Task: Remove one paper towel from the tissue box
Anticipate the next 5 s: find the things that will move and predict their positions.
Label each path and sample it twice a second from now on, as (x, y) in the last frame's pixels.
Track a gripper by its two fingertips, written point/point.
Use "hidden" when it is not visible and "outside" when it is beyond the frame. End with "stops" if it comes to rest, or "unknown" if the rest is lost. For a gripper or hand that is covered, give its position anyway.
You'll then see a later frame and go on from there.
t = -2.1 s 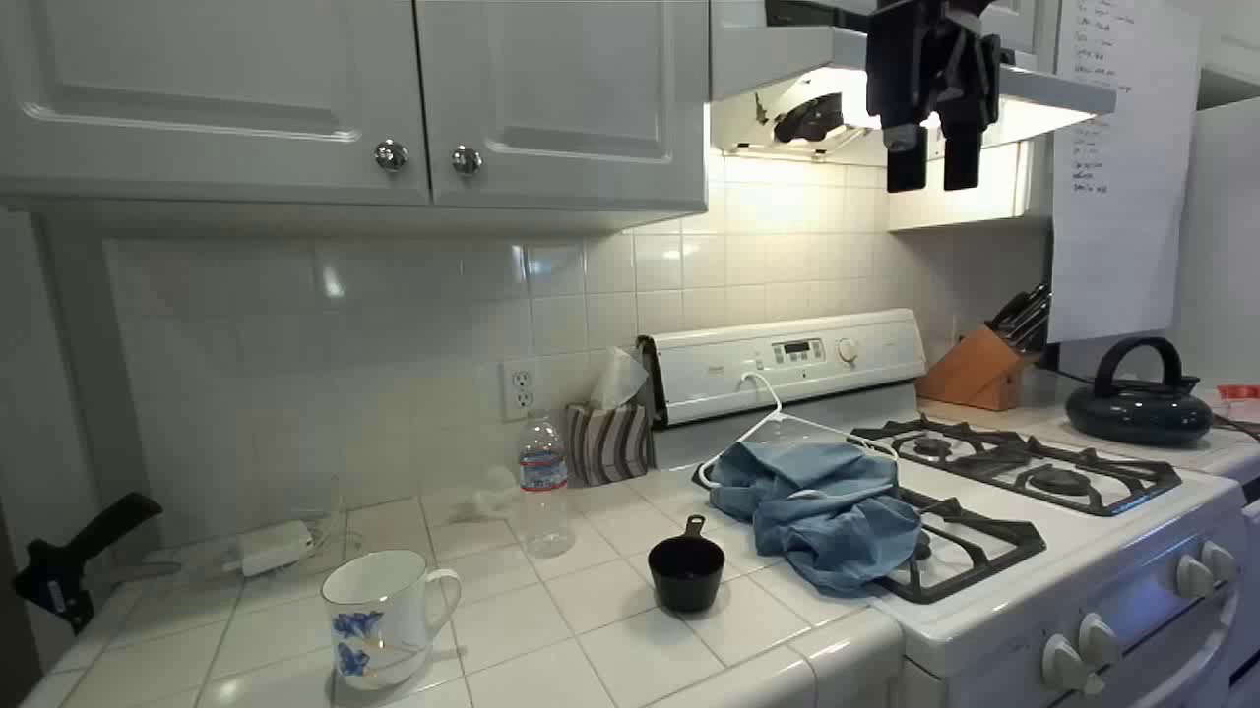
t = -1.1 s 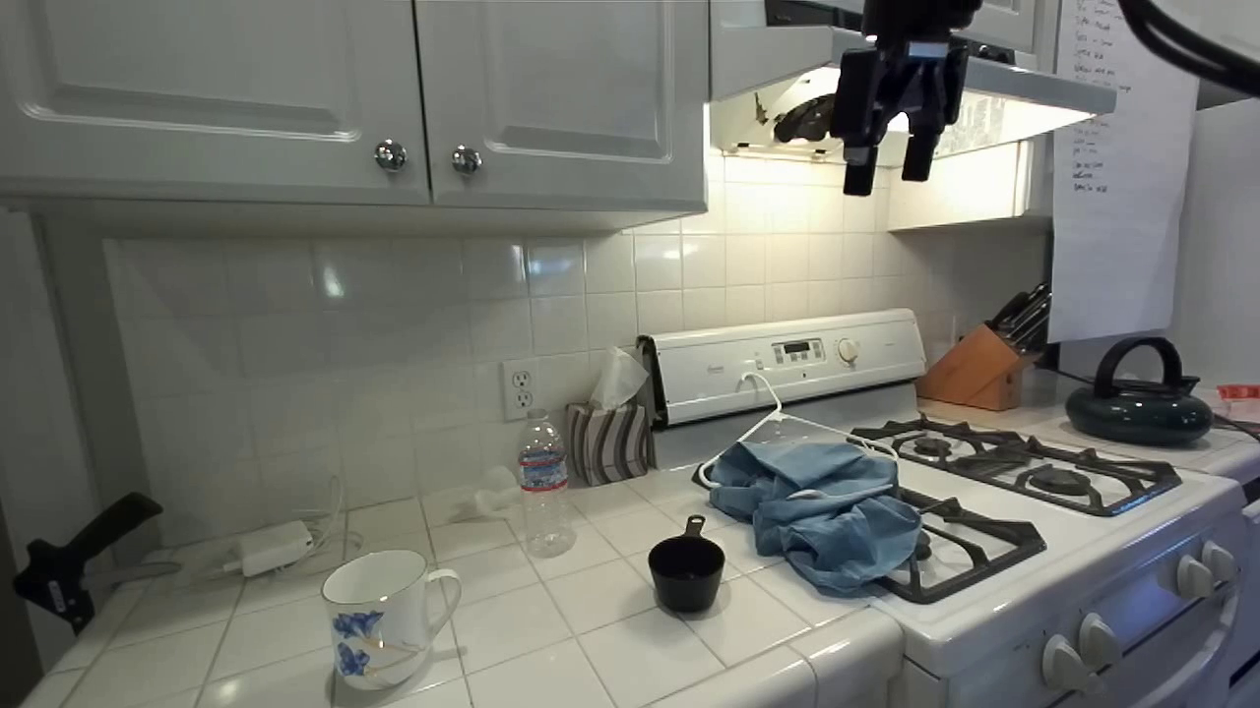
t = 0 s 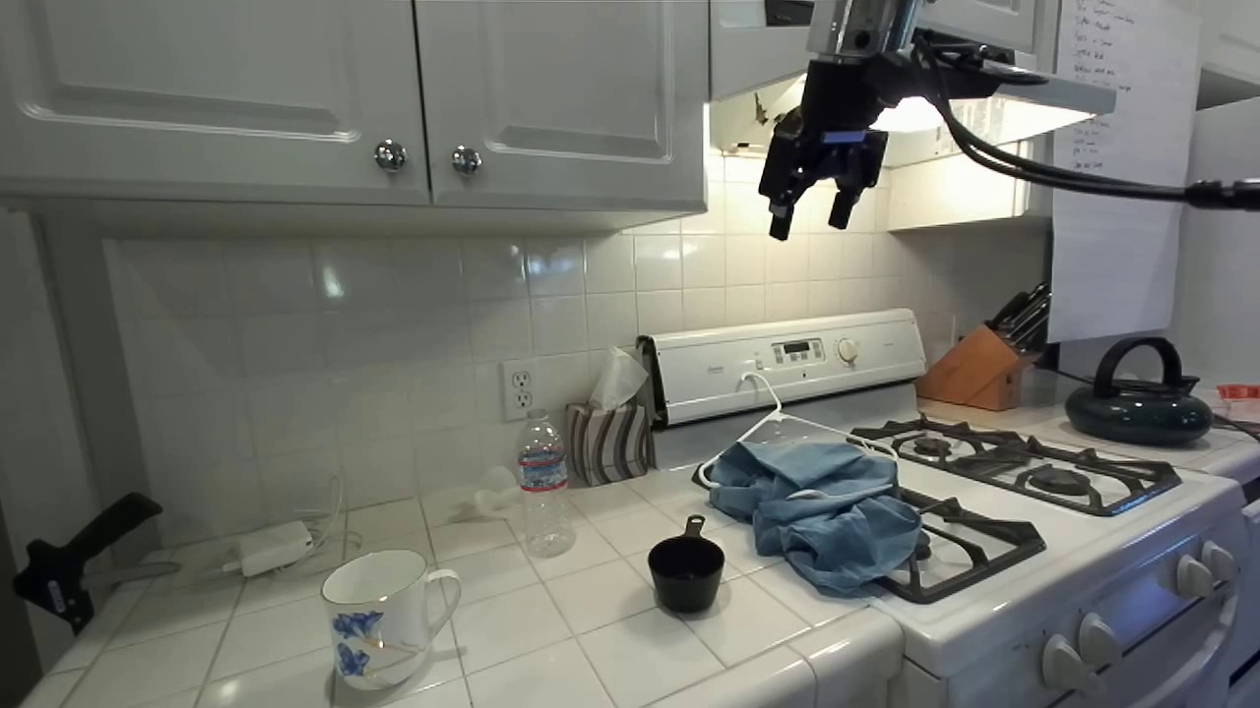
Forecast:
gripper: (836, 228)/(781, 239) (803, 286)/(751, 299) (775, 305)/(729, 320) (719, 339)/(677, 361) (718, 375)/(677, 398) (729, 379)/(686, 401) (704, 402)/(662, 426) (679, 396)/(639, 424) (678, 390)/(638, 417) (667, 371)/(634, 402) (663, 348)/(633, 380)

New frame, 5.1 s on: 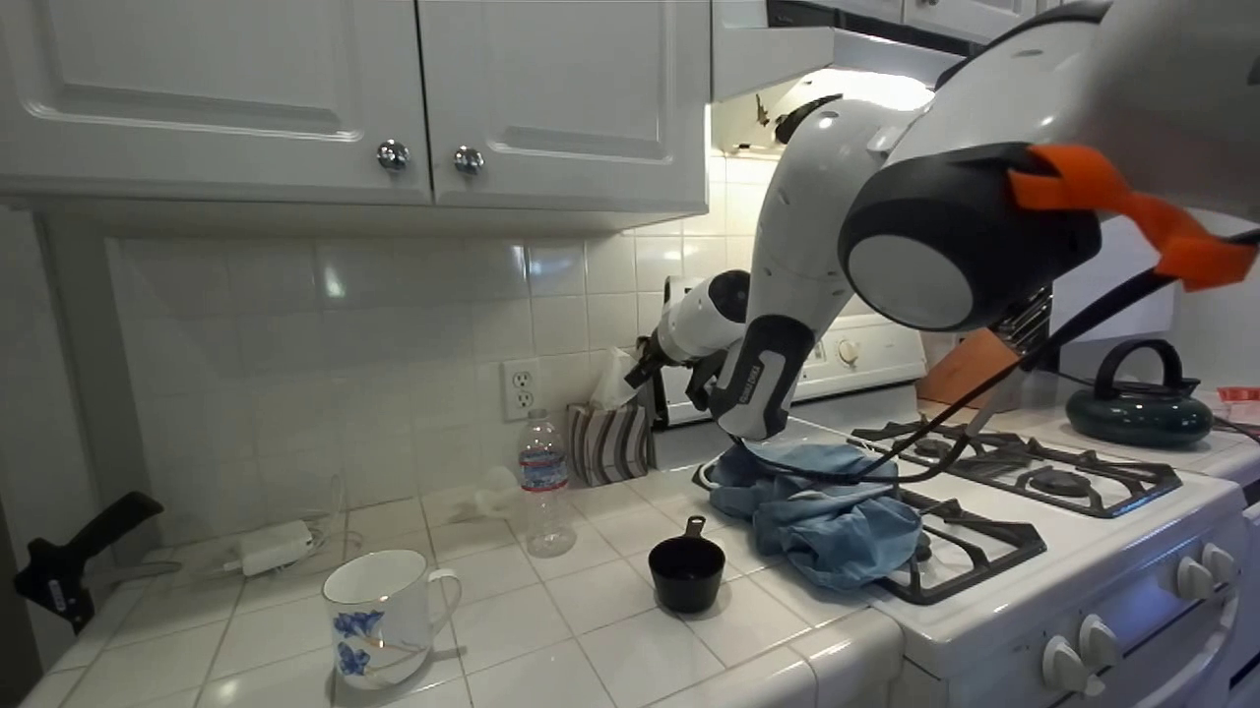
gripper: (662, 346)/(631, 378) (650, 341)/(618, 369) (634, 347)/(604, 373) (643, 354)/(612, 377) (641, 350)/(611, 372) (633, 354)/(616, 368) (629, 353)/(627, 354) (611, 387)/(611, 388) (618, 382)/(618, 383) (593, 388)/(593, 388) (593, 382)/(593, 382)

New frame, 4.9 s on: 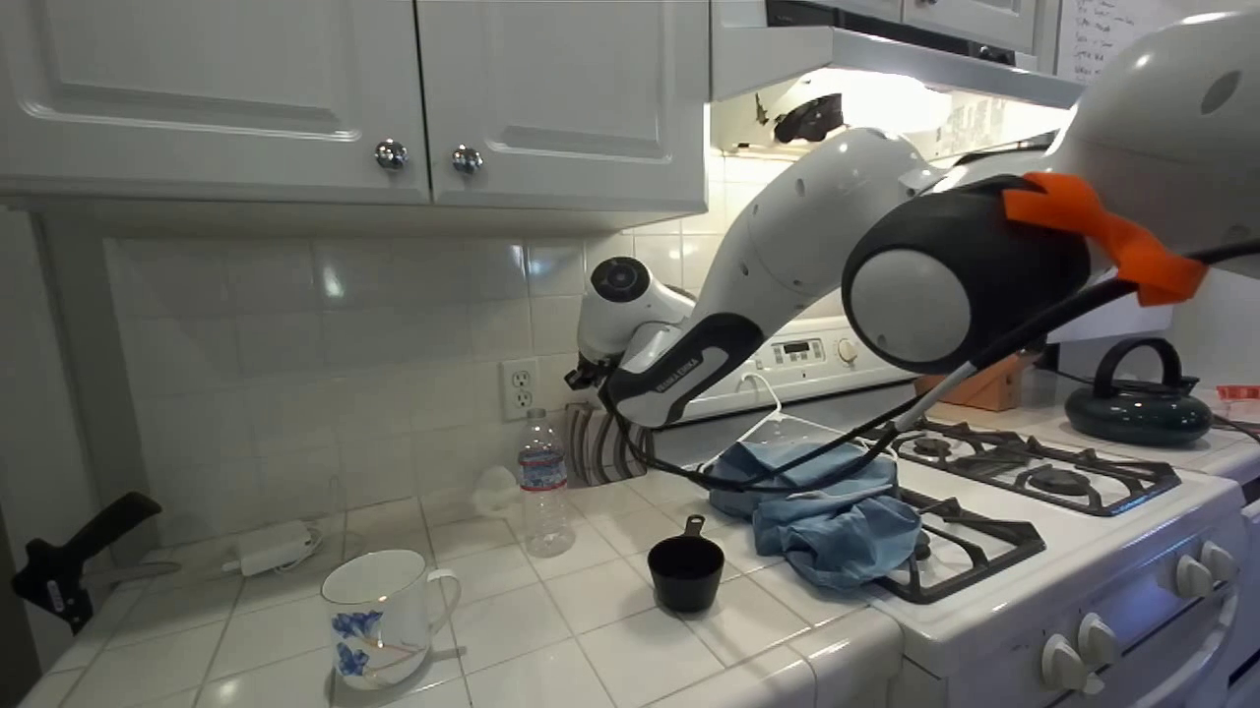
gripper: (594, 383)/(594, 383) (582, 395)/(581, 396) (605, 392)/(604, 392) (643, 374)/(642, 374) (675, 350)/(665, 359) (672, 360)/(646, 385) (653, 341)/(626, 372) (647, 337)/(620, 366) (635, 352)/(612, 380) (637, 357)/(617, 382) (636, 356)/(627, 367)

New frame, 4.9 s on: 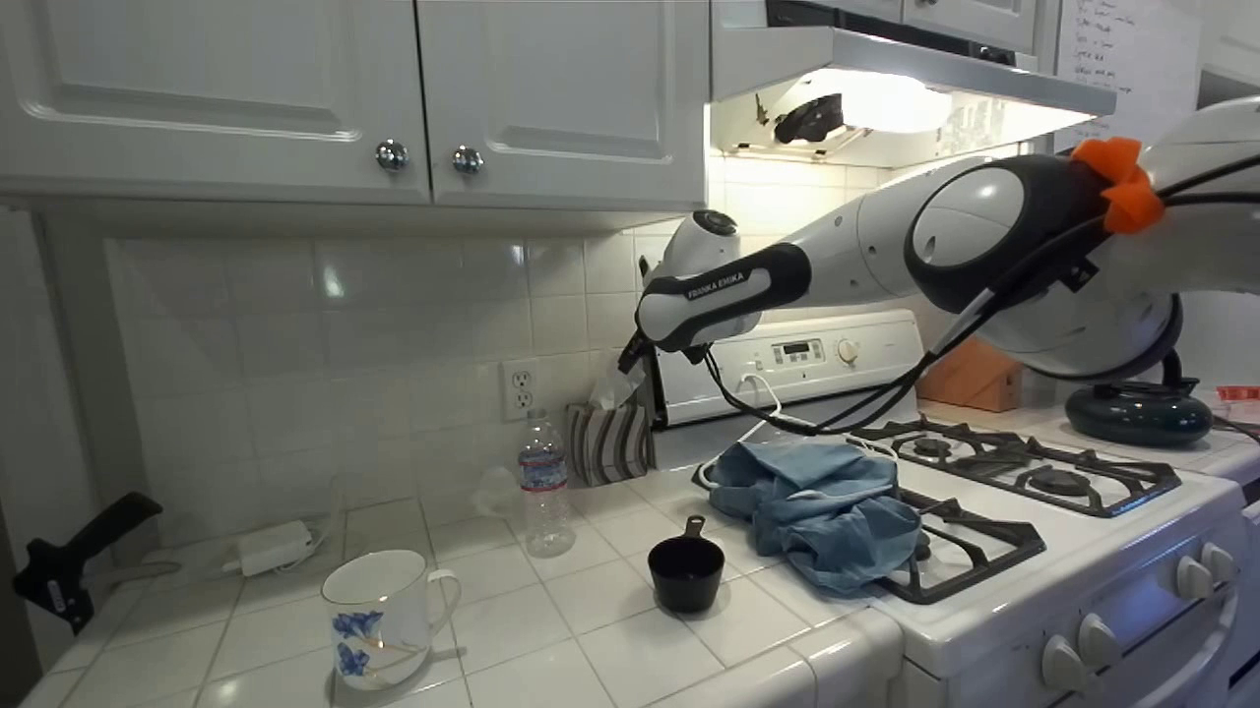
white paper tissue: (616, 382) (616, 382) (612, 385) (600, 389) (588, 392) (579, 396) (579, 398) (579, 400) (578, 400) stops
striped tissue box: (608, 442) (608, 442) (608, 442) (606, 443) (603, 444) (599, 445) (592, 447) (586, 449) stops
gripper: (636, 356)/(625, 372) (626, 373)/(626, 374) (617, 389)/(617, 390) (603, 387)/(603, 388) (579, 383)/(579, 383) (534, 401)/(533, 401) (521, 403)/(521, 403) (552, 400)/(549, 405) (560, 388)/(552, 407) (548, 378)/(543, 392) (539, 368)/(533, 390)

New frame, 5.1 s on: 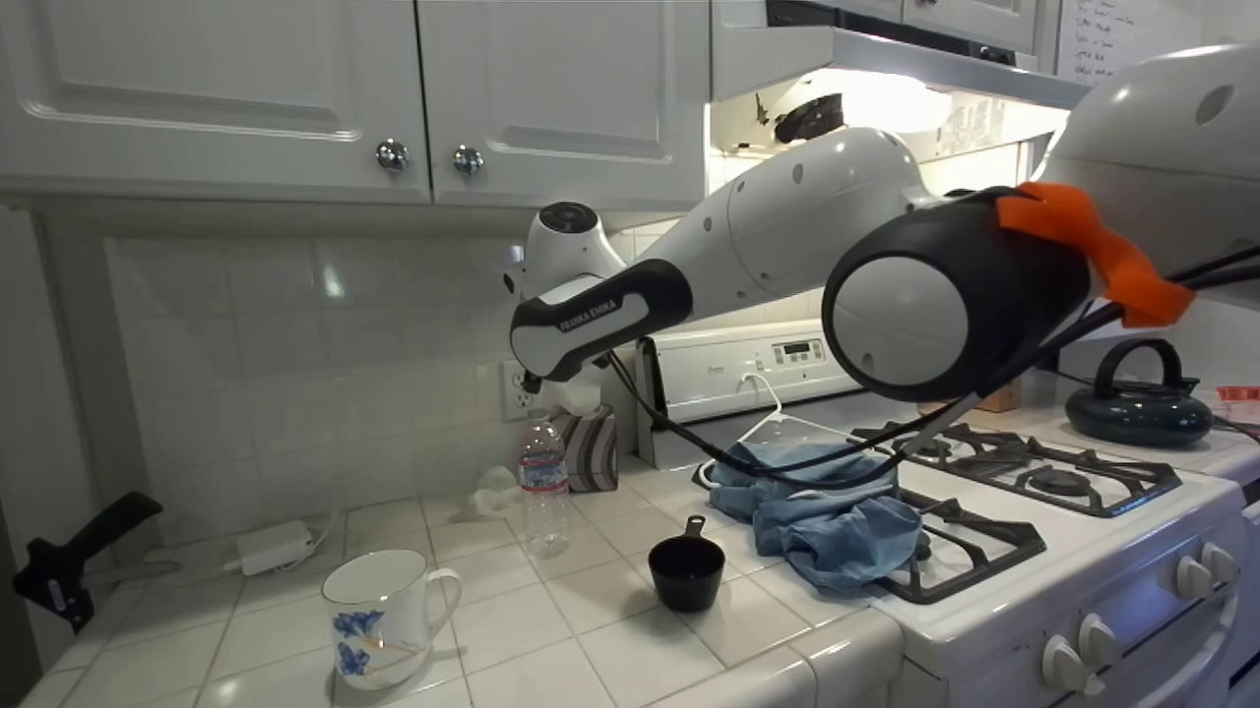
black measuring cup: (687, 568) (687, 568) (687, 568) (687, 568) (687, 568) (687, 568) (687, 568) (687, 568) (687, 568) (679, 580) (659, 629)
gripper: (538, 368)/(533, 390) (546, 355)/(540, 378) (559, 350)/(550, 373) (579, 367)/(569, 386) (574, 388)/(568, 396) (574, 399)/(571, 403) (569, 406)/(569, 406) (565, 416)/(565, 416) (574, 409)/(574, 409) (609, 399)/(608, 399) (583, 413)/(582, 413)

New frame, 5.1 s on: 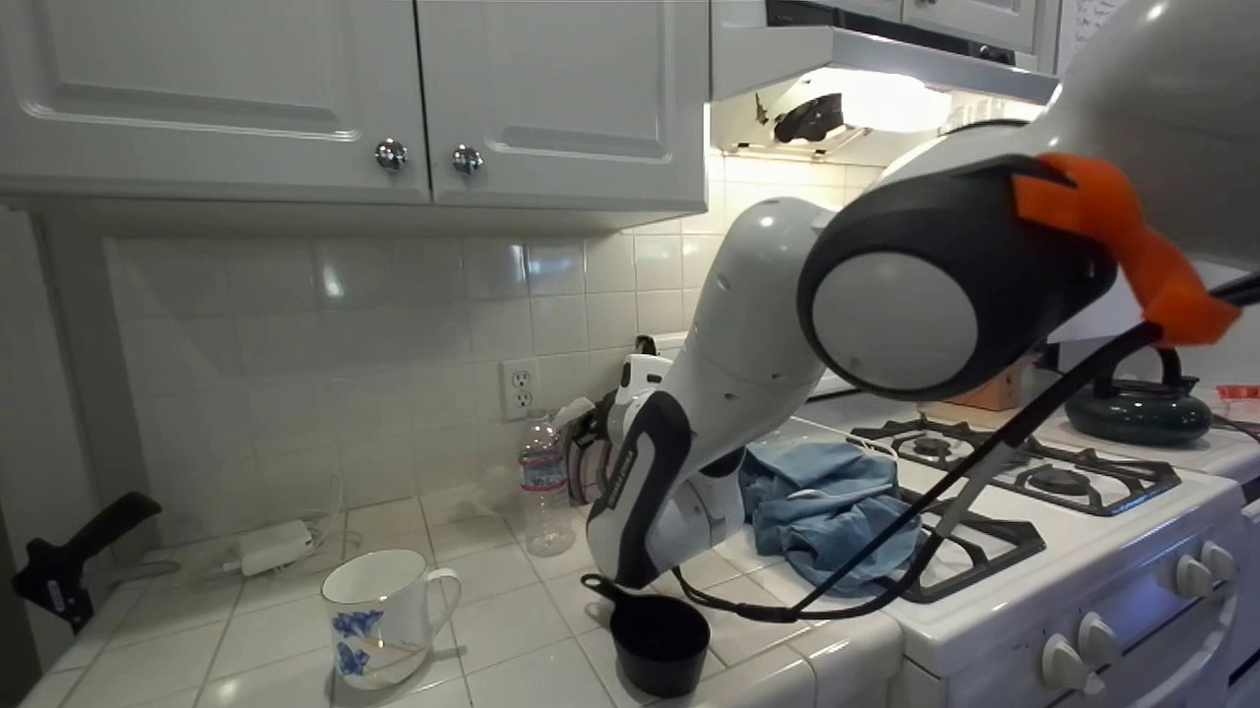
white paper tissue: (583, 413) hidden hidden hidden hidden (665, 407) hidden hidden (681, 433) (690, 446) (653, 465)
striped tissue box: (601, 460) (618, 469) (648, 480) (661, 478) stops
gripper: (584, 412)/(584, 412) (631, 389)/(631, 390) (682, 365)/(681, 366) (709, 340)/(708, 341) (722, 309)/(722, 309) (737, 260)/(736, 260) (715, 267)/(714, 268) (699, 308)/(699, 308) (698, 376)/(697, 376) (697, 389)/(696, 389) (649, 409)/(649, 409)

